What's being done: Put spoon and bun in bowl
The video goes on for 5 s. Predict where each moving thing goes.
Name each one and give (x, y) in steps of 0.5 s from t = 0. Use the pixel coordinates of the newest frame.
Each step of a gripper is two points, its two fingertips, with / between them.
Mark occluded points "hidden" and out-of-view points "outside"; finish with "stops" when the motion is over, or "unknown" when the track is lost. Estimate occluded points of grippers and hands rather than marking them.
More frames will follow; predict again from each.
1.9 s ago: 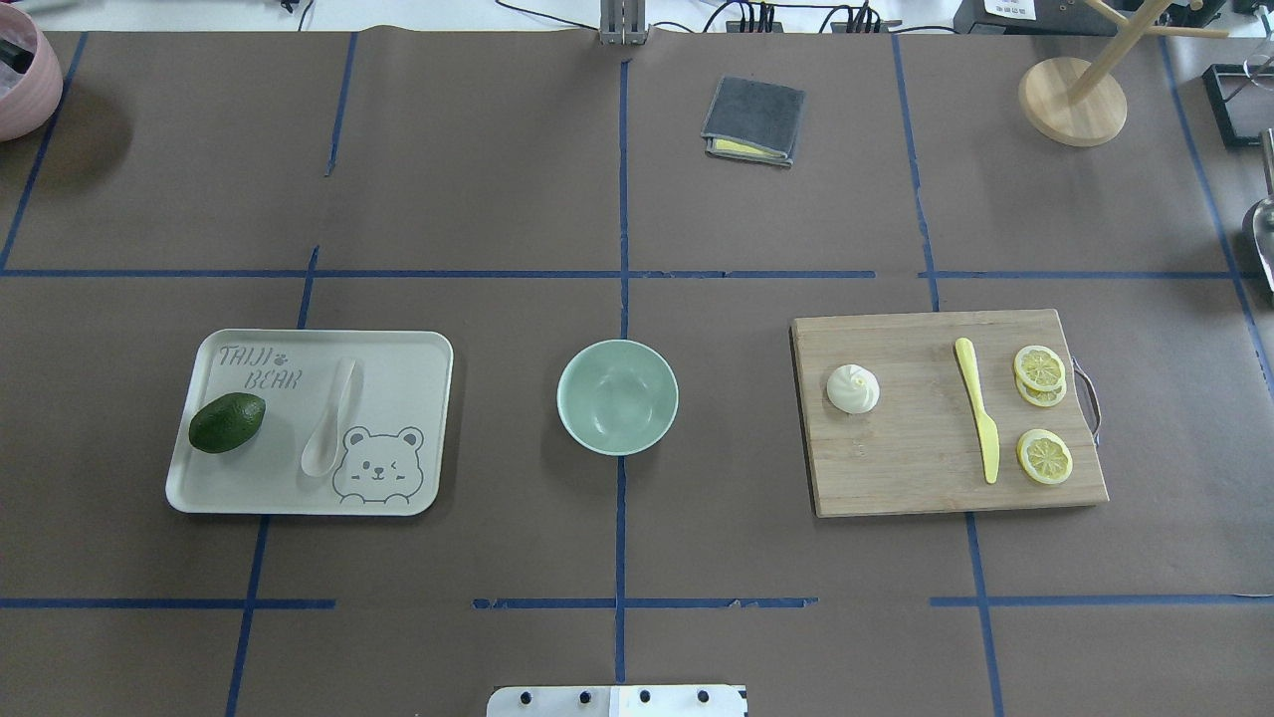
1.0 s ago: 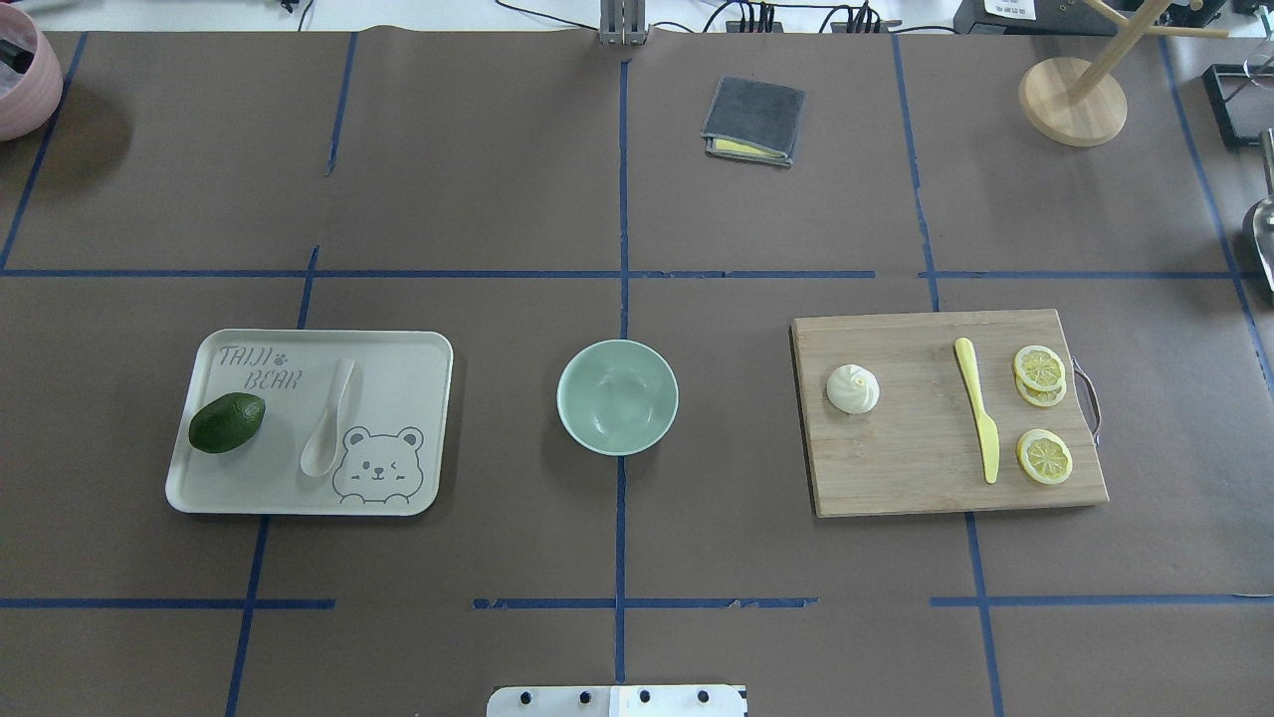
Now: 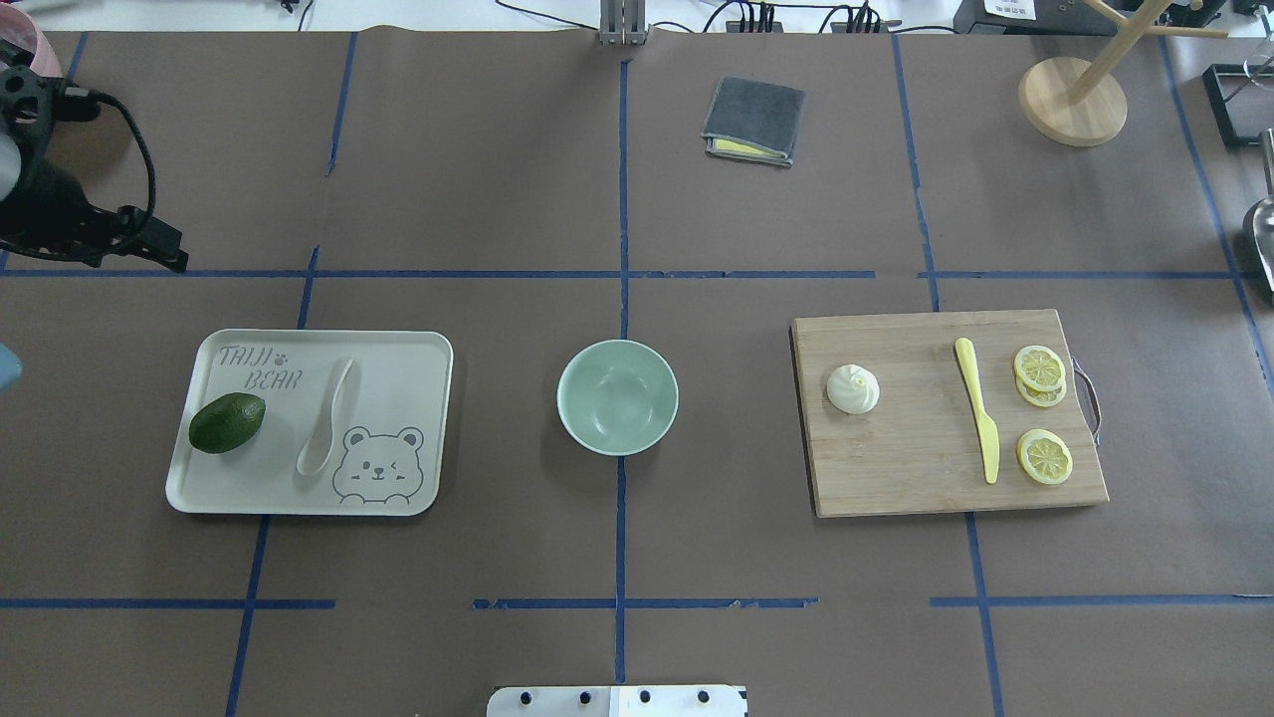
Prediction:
white ceramic spoon: (324, 420) (324, 420) (324, 420) (324, 420) (324, 420) (324, 420) (324, 420) (327, 417) (332, 409) (370, 382) (467, 346)
robot's left gripper: (105, 260)/(184, 266) (227, 317)/(304, 316) (287, 359)/(357, 357) (302, 374)/(362, 373) (310, 376)/(360, 376) (315, 385)/(362, 384) (319, 390)/(359, 390) (330, 391)/(350, 390) (333, 384)/(347, 384) (363, 339)/(378, 337) (452, 303)/(465, 296)
robot's right gripper: outside outside (1271, 216)/outside (1240, 220)/outside (1231, 221)/outside (1230, 222)/outside (1228, 221)/outside (1227, 220)/outside (1211, 215)/outside (1069, 205)/(1147, 222) (909, 236)/(987, 252)

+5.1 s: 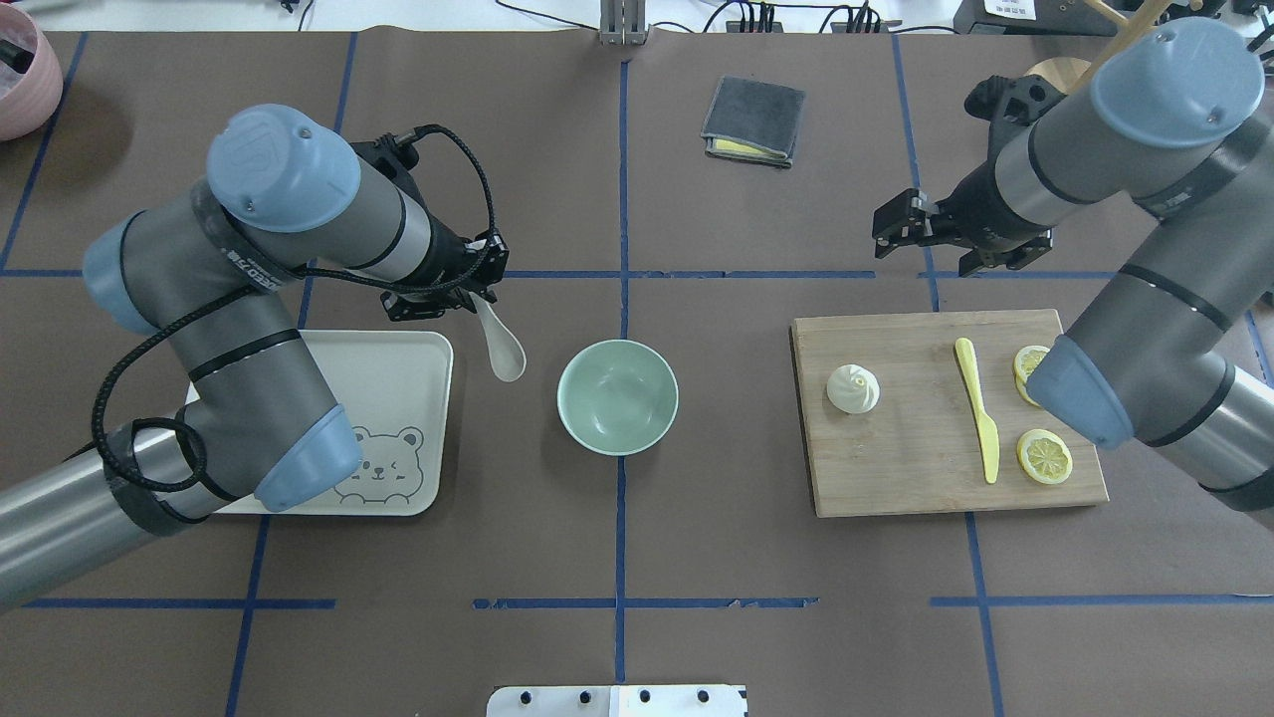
white ceramic spoon: (498, 339) (567, 349) (589, 351) (592, 351) (595, 351) (608, 361) (621, 370) stops
white steamed bun: (852, 388) (852, 388) (852, 388) (850, 389) (848, 390) (850, 371) (852, 353) (824, 342) (736, 351) (648, 378) (617, 391)
robot's left gripper: (476, 303)/(490, 296) (547, 317)/(559, 309) (563, 318)/(576, 309) (568, 317)/(580, 308) (568, 319)/(580, 310) (591, 328)/(603, 319) (594, 335)/(606, 326) (541, 339)/(607, 303) (400, 278)/(480, 260) (257, 215)/(344, 211) (182, 203)/(272, 209)
robot's right gripper: (880, 252)/(957, 268) (832, 312)/(906, 327) (819, 364)/(892, 375) (818, 382)/(883, 390) (835, 384)/(859, 387) (843, 368)/(853, 369) (848, 346)/(856, 348) (826, 330)/(833, 332) (736, 339)/(744, 341) (643, 370)/(651, 371) (606, 370)/(648, 376)

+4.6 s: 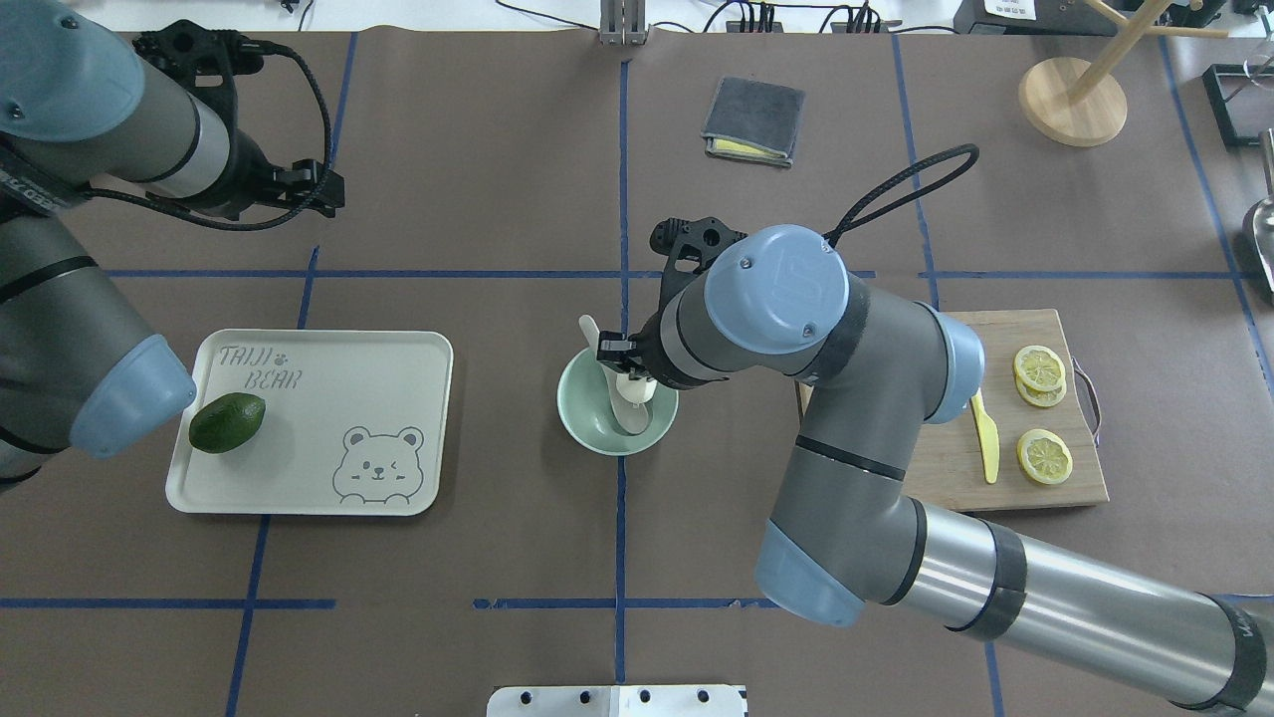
white steamed bun: (635, 382) (614, 392) (593, 402) stops
robot's left gripper: (242, 211)/(330, 210) (173, 200)/(264, 207) (105, 173)/(199, 187) outside/(72, 163) outside outside outside outside outside outside outside
robot's right gripper: (636, 371)/(644, 372) (603, 369)/(650, 376) (586, 363)/(665, 375) (651, 340)/(730, 351) (824, 294)/(904, 293) (1078, 262)/(1154, 248) outside outside outside outside outside

